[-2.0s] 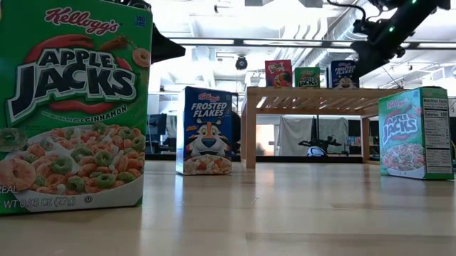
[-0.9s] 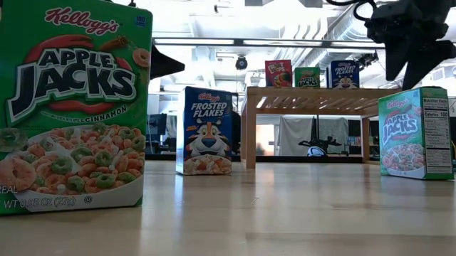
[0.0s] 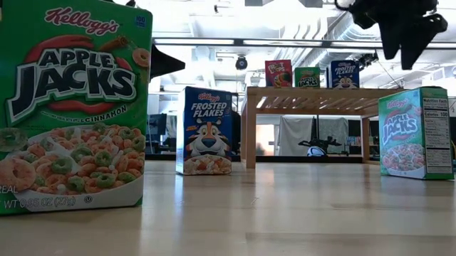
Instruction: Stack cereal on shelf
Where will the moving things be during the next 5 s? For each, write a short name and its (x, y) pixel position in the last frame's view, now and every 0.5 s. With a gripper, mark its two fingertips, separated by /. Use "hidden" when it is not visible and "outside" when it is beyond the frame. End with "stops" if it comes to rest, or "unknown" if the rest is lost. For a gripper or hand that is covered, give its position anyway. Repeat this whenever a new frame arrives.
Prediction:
green Apple Jacks box: (415, 133) (415, 133) (415, 133) (399, 118) (375, 97) (318, 55) (304, 51) (315, 71) (311, 76) stops
robot's right gripper: (389, 60)/(405, 70) (394, 63)/(421, 71) (405, 102)/(440, 103) (397, 117)/(423, 118) (365, 60)/(377, 68) (310, 15)/(312, 22) (304, 44)/(304, 46) (315, 64)/(316, 65) (310, 67)/(311, 68) (302, 52)/(305, 53) (332, 35)/(335, 36)

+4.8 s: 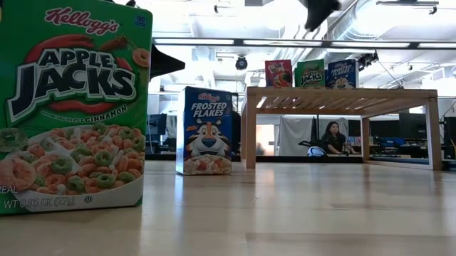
robot's right gripper: (307, 31)/(312, 33) (356, 59)/(357, 59) (358, 74)/(359, 74) (359, 72)/(359, 72) (361, 61)/(362, 61) (358, 67)/(358, 67) (361, 66)/(361, 66) (359, 68)/(359, 68) (362, 68)/(362, 68) (367, 56)/(367, 56) (305, 41)/(305, 41)

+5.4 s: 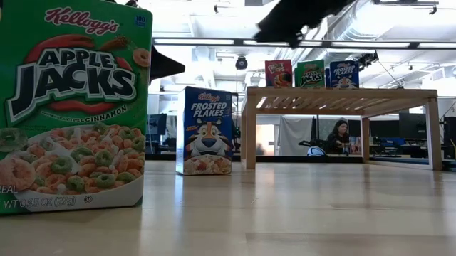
blue Frosted Flakes box: (204, 131) (205, 131) (212, 120) (244, 68) (279, 40) (320, 46) (350, 55) (347, 71) stops
robot's right gripper: (257, 27)/(255, 40) (207, 66)/(208, 77) (208, 103)/(207, 108) (216, 69)/(215, 75) outside/(300, 0) (358, 9)/(357, 14) (349, 41)/(349, 42) (346, 60)/(347, 61) (344, 53)/(346, 53) (354, 48)/(355, 48) (355, 79)/(355, 79)

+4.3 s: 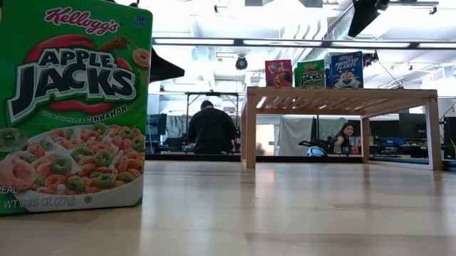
green Apple Jacks box: (72, 104) (72, 104) (72, 104) (72, 104) (72, 104) (72, 104) (72, 104) (72, 104) (72, 103) (71, 102) (76, 86)
robot's left gripper: (185, 66)/(185, 65) (185, 66)/(185, 65) (185, 66)/(185, 65) (185, 66)/(185, 65) (185, 66)/(185, 65) (185, 60)/(185, 59) (170, 55)/(170, 54) (161, 53)/(161, 53) (157, 67)/(157, 66) (158, 61)/(158, 60) (158, 60)/(158, 59)
robot's right gripper: (349, 36)/(352, 37) (358, 74)/(359, 74) (357, 78)/(357, 78) (355, 77)/(355, 77) (352, 56)/(352, 56) (306, 32)/(306, 32) (300, 42)/(299, 43) outside/(227, 30) outside/(130, 36) (117, 36)/(126, 71) (109, 17)/(113, 42)

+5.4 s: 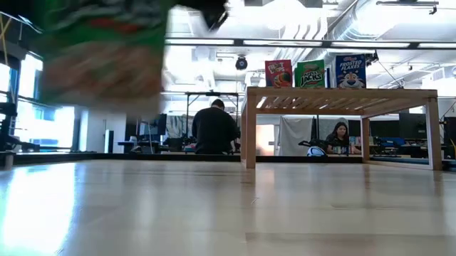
green Apple Jacks box: (105, 34) (267, 5) (309, 37) (312, 69) (311, 72) stops
robot's left gripper: (151, 48)/(151, 48) (166, 40)/(166, 39) (183, 43)/(183, 42) (184, 40)/(184, 38) stops
robot's right gripper: outside outside (326, 23)/(325, 26) (316, 53)/(316, 56) (316, 55)/(319, 57) (317, 33)/(318, 37) (316, 74)/(317, 74) (318, 76)/(319, 76) (312, 80)/(313, 81) (310, 85)/(311, 85) (311, 81)/(312, 81)

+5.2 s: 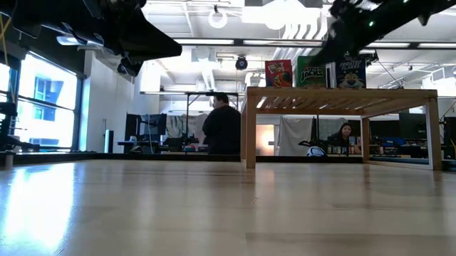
red Froot Loops box: hidden hidden hidden hidden hidden hidden hidden hidden hidden (184, 97) (197, 114)
robot's left gripper: (181, 42)/(181, 41) (137, 26)/(135, 24) outside outside outside outside outside outside (10, 29)/outside (193, 60)/(190, 54) (198, 83)/(197, 80)
robot's right gripper: (309, 65)/(310, 66) (301, 38)/(301, 39) (295, 48)/(294, 49) (294, 49)/(294, 50) (294, 49)/(294, 50) (294, 49)/(293, 50) (294, 49)/(293, 50) (294, 49)/(293, 50) (299, 51)/(299, 52) (294, 62)/(289, 68) (275, 54)/(272, 62)

